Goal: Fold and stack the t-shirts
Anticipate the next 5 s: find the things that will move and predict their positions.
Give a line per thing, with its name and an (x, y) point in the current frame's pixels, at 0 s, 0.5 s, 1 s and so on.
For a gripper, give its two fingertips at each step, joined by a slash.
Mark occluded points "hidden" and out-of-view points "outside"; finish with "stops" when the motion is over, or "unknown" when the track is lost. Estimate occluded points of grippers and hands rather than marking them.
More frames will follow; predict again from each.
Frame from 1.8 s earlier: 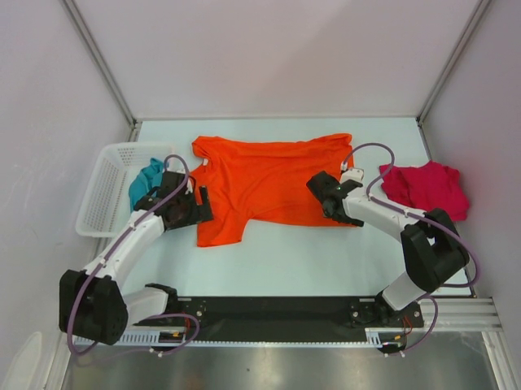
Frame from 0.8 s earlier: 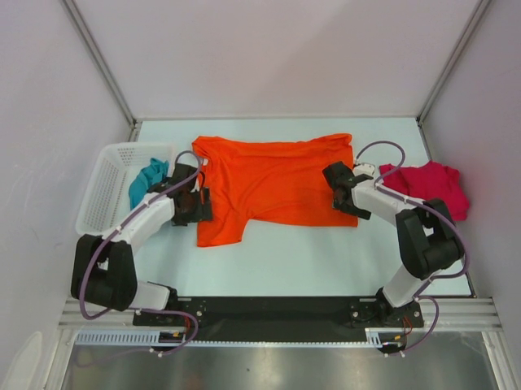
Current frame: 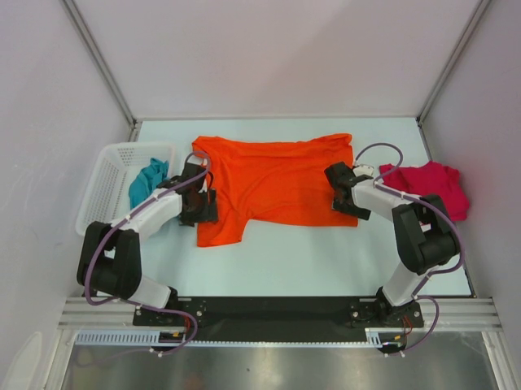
robot's left gripper: (195, 225)/(215, 222) (197, 222)/(215, 220) (197, 229)/(214, 227) (199, 233)/(215, 231) (201, 233)/(214, 232) (205, 230)/(211, 229) (199, 234)/(217, 232) (196, 242)/(215, 239) (203, 242)/(208, 241) (206, 238)/(206, 238) (201, 242)/(212, 239)
robot's right gripper: (345, 210)/(364, 215) (337, 203)/(357, 208) (334, 210)/(354, 215) (338, 219)/(356, 224) (348, 225)/(348, 225) (349, 225)/(349, 225) (351, 225)/(351, 225) (353, 225)/(353, 225) (355, 223)/(355, 223) (358, 219)/(358, 219) (361, 220)/(361, 220)

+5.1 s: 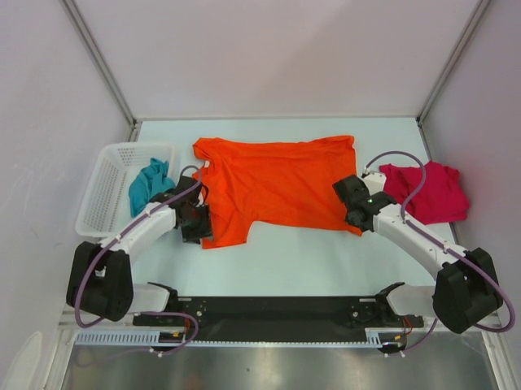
orange t-shirt: (273, 188) (273, 188) (273, 188) (273, 187) (272, 189) (272, 194) (269, 201) (267, 206) (270, 205) (273, 201) (275, 199)
teal t-shirt: (151, 187) (151, 187) (151, 187) (151, 187) (151, 187) (153, 189) (158, 193) stops
robot's left gripper: (201, 242)/(212, 240) (201, 245)/(213, 243) (203, 245)/(213, 243) (209, 242)/(209, 242) (206, 236)/(206, 236) (195, 234)/(195, 234) (189, 234)/(189, 234) (190, 232)/(190, 232) (206, 217)/(206, 217) (207, 194)/(207, 194) (193, 185)/(193, 185)
robot's right gripper: (361, 220)/(361, 220) (358, 223)/(362, 224) (352, 228)/(358, 229) (352, 228)/(352, 228) (355, 222)/(355, 222) (354, 227)/(354, 227) (353, 224)/(353, 224) (341, 226)/(341, 226) (358, 209)/(358, 209) (354, 201)/(354, 201) (354, 193)/(354, 193)

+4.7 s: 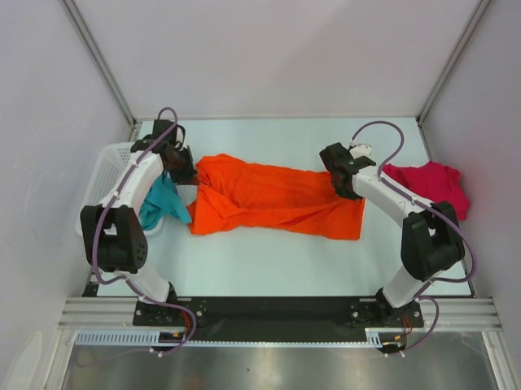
robot's left gripper: (198, 183)/(198, 183) (198, 189)/(198, 189) (203, 176)/(203, 176) (197, 181)/(213, 174) (193, 201)/(211, 195) (190, 211)/(209, 206) (194, 212)/(209, 207) (202, 210)/(203, 210) (195, 213)/(195, 213) (188, 215)/(188, 215) (187, 216)/(187, 216)
robot's right gripper: (354, 195)/(354, 195) (353, 192)/(353, 192) (355, 192)/(355, 192) (352, 187)/(356, 188) (341, 199)/(346, 200) (341, 223)/(347, 224) (343, 223)/(349, 224) (348, 223)/(353, 224) (346, 227)/(351, 228) (347, 232)/(352, 233) (354, 238)/(359, 240)

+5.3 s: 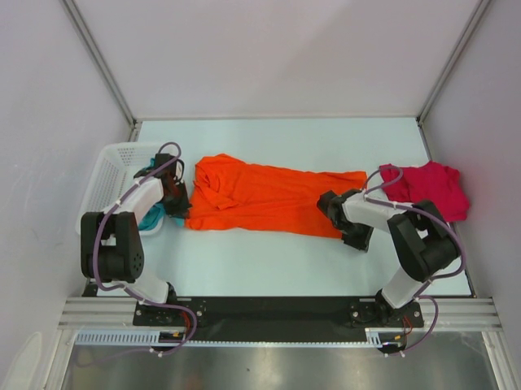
robot's left gripper: (188, 217)/(188, 217) (179, 218)/(200, 210) (190, 199)/(211, 193) (213, 205)/(234, 201) (221, 206)/(240, 203) (228, 204)/(234, 203) (231, 203)/(231, 203) (237, 179)/(237, 179) (218, 194)/(238, 194) (204, 187)/(225, 186) (202, 201)/(223, 200)
robot's right gripper: (362, 248)/(367, 250) (355, 230)/(360, 231) (345, 225)/(350, 226) (344, 220)/(348, 221) (345, 223)/(349, 223) (346, 225)/(350, 225) (346, 225)/(349, 226) (347, 227)/(350, 228) (350, 231)/(353, 232) (346, 232)/(349, 233) (346, 232)/(349, 233)

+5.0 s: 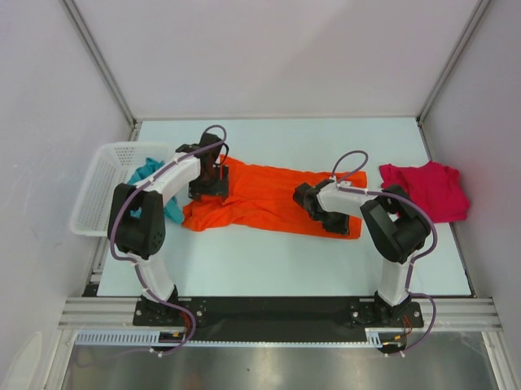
robot's left gripper: (202, 201)/(223, 200) (208, 199)/(228, 198) (214, 171)/(234, 169) (204, 197)/(225, 196) (202, 202)/(223, 200) (209, 203)/(229, 201) (214, 185)/(233, 183) (210, 169)/(230, 167) (206, 178)/(226, 176) (202, 189)/(222, 187) (194, 188)/(215, 185)
robot's right gripper: (346, 232)/(349, 233) (346, 232)/(349, 233) (346, 232)/(349, 232) (346, 232)/(348, 233) (345, 233)/(348, 233) (345, 232)/(348, 233) (345, 232)/(348, 232) (345, 232)/(348, 232) (334, 206)/(336, 207) (337, 220)/(339, 220) (337, 222)/(340, 222)

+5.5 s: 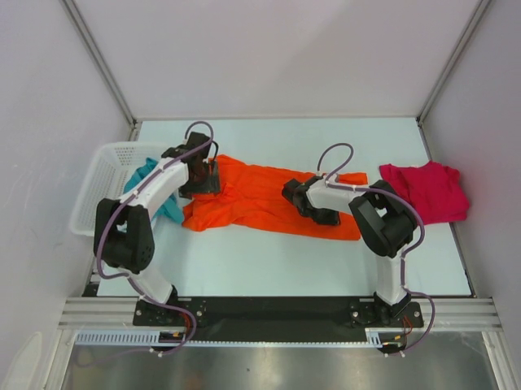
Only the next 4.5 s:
orange t-shirt: (274, 197) (274, 197) (275, 199) (279, 210) (282, 222) (284, 229) (283, 229) (283, 229) (281, 230) (278, 236)
robot's left gripper: (192, 197)/(214, 194) (196, 215)/(216, 212) (201, 220)/(217, 218) (198, 235)/(212, 232) (192, 251)/(207, 248) (189, 236)/(208, 234) (195, 232)/(203, 231) (197, 236)/(197, 236) (192, 251)/(192, 251) (190, 268)/(190, 268)
robot's right gripper: (337, 223)/(340, 223) (337, 223)/(340, 223) (340, 225)/(340, 225) (341, 233)/(341, 233) (341, 260)/(341, 260) (342, 269)/(342, 269) (344, 270)/(344, 270) (345, 267)/(345, 267) stops

